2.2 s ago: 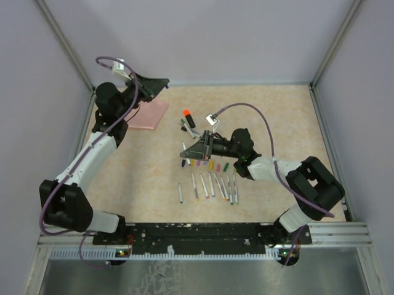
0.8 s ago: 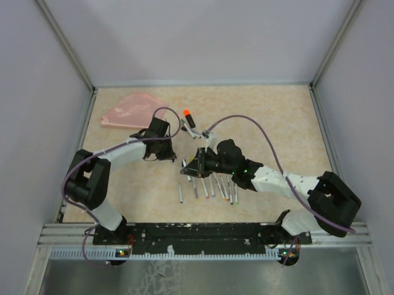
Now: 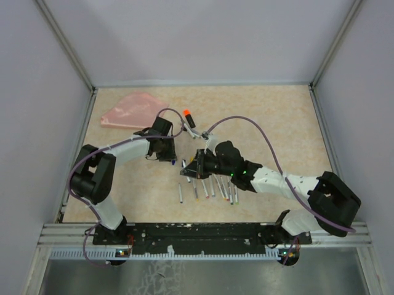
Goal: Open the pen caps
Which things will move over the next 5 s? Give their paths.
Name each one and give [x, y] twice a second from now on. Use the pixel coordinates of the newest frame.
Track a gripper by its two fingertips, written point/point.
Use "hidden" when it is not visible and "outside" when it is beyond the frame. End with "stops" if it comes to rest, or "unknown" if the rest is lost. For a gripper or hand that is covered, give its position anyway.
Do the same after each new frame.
white pen with blue end: [187, 171] [182, 179] [174, 188] [169, 195] [171, 197] stops
robot's left gripper: [171, 160]/[176, 159] [161, 146]/[173, 144] [131, 148]/[148, 143] [118, 158]/[135, 151] [117, 163]/[133, 156] [117, 165]/[134, 158] [119, 166]/[136, 160] [125, 161]/[141, 156] [135, 153]/[152, 149] [144, 147]/[162, 143] [146, 144]/[164, 140]
robot's right gripper: [181, 172]/[182, 172] [177, 180]/[178, 180] [159, 188]/[160, 188] [169, 195]/[170, 195] [172, 197]/[174, 197] [171, 197]/[174, 197] [169, 196]/[174, 195] [169, 179]/[179, 176] [188, 143]/[202, 140] [188, 125]/[198, 124] [186, 120]/[194, 120]

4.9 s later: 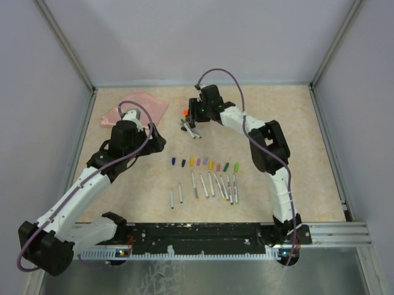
black highlighter with orange tip: [190, 119] [190, 119] [190, 119] [190, 119] [192, 118] [196, 117] [206, 128] [219, 147] [219, 148] [219, 148] [209, 140]
orange highlighter cap: [187, 112] [187, 112] [187, 112] [186, 113] [186, 113] [192, 111] [203, 122] [215, 139] [216, 141] [216, 141] [207, 131]
robot's left gripper: [146, 144]/[164, 140] [143, 142]/[161, 138] [143, 141]/[161, 138] [143, 141]/[161, 138] [144, 141]/[161, 138] [145, 141]/[162, 138] [147, 140]/[164, 138] [151, 143]/[166, 140] [152, 145]/[168, 142] [154, 145]/[169, 142] [170, 136]/[180, 136]
robot's right gripper: [186, 121]/[194, 120] [188, 121]/[195, 120] [187, 120]/[195, 120] [189, 121]/[196, 121] [192, 121]/[198, 120] [196, 122]/[200, 121] [207, 132]/[211, 131] [219, 150]/[223, 149] [220, 155]/[227, 153] [219, 151]/[223, 150] [208, 135]/[212, 134]

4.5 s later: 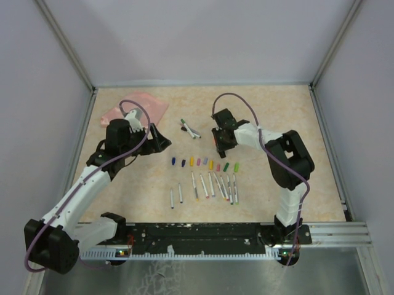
black highlighter with orange tip: [219, 148] [208, 139] [199, 136] [196, 140] [194, 144] [190, 142] [183, 139] [182, 140] [184, 142] [184, 141] [185, 126]
orange highlighter cap: [216, 141] [206, 130] [197, 125] [193, 130] [191, 134] [187, 132] [180, 129] [179, 129] [181, 130] [182, 129] [183, 113]
robot's left gripper: [155, 144]/[170, 142] [171, 136]/[181, 136] [182, 131]/[193, 128] [185, 130]/[197, 126] [191, 133]/[195, 132] [190, 130]/[191, 130] [181, 126]/[182, 126] [183, 127]/[183, 127] [185, 128]/[185, 129] [185, 127]/[186, 127] [186, 110]/[186, 110]
robot's right gripper: [219, 150]/[223, 149] [207, 135]/[211, 134] [198, 138]/[201, 137] [193, 143]/[196, 142] [192, 146]/[195, 144] [188, 145]/[195, 142] [186, 147]/[192, 143] [184, 145]/[188, 141] [181, 148]/[183, 145] [179, 149]/[180, 148] [178, 134]/[179, 133]

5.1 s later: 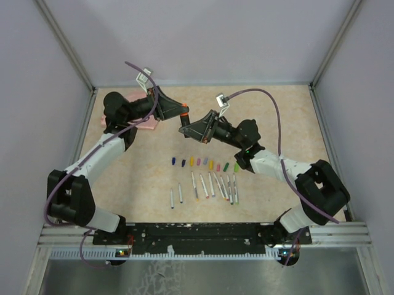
black highlighter with orange tip: [185, 122] [187, 115] [182, 142] [183, 151] [188, 155] [191, 156] [193, 157] [186, 162] [167, 179] [157, 192] [161, 196]
orange highlighter cap: [184, 109] [185, 102] [164, 59] [158, 83] [158, 137] [160, 154] [163, 159] [167, 160] stops
robot's left gripper: [187, 106]/[187, 107] [187, 99]/[187, 99] [162, 48]/[162, 48] [161, 77]/[162, 78] [160, 143]/[161, 142] [161, 157]/[163, 156] [163, 159]/[166, 158] [159, 156]/[166, 153] [132, 140]/[149, 137] [116, 165]/[134, 155] [114, 171]/[132, 160]
robot's right gripper: [179, 131]/[179, 130] [180, 124]/[181, 123] [178, 157]/[178, 156] [181, 159]/[182, 159] [187, 164]/[188, 163] [191, 165]/[192, 165] [191, 165]/[192, 165] [189, 169]/[190, 168] [166, 184]/[168, 183] [153, 200]/[155, 200] [160, 201]/[162, 201]

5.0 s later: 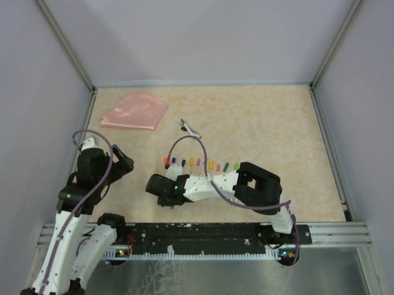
robot's left gripper: [114, 171]/[132, 160] [114, 172]/[131, 162] [116, 166]/[133, 156] [128, 151]/[144, 144] [137, 142]/[154, 136] [138, 140]/[155, 136] stops
robot's right gripper: [161, 201]/[163, 202] [159, 202]/[166, 202] [153, 190]/[162, 189] [184, 145]/[191, 144] [184, 126]/[191, 126] [187, 127]/[191, 126] [187, 132]/[192, 131] [189, 133]/[191, 133] [188, 134]/[190, 133] [184, 137]/[186, 137] [185, 138]/[187, 137]

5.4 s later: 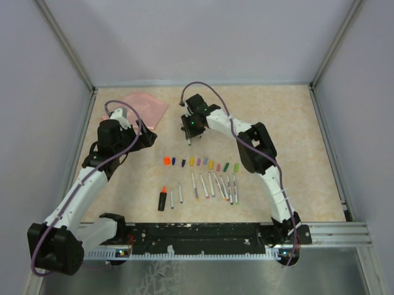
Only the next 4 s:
robot's left gripper: [139, 139]/[156, 135] [139, 139]/[156, 135] [139, 139]/[156, 135] [140, 139]/[157, 135] [157, 130]/[169, 128] [171, 122]/[175, 119] [181, 121]/[183, 120] stops
robot's right gripper: [186, 139]/[189, 138] [187, 139]/[189, 139] [188, 141]/[189, 141] [187, 140]/[189, 140] [183, 135]/[184, 135] [185, 135]/[185, 135] [184, 141]/[185, 140] [184, 143]/[184, 142] [183, 144]/[183, 143]

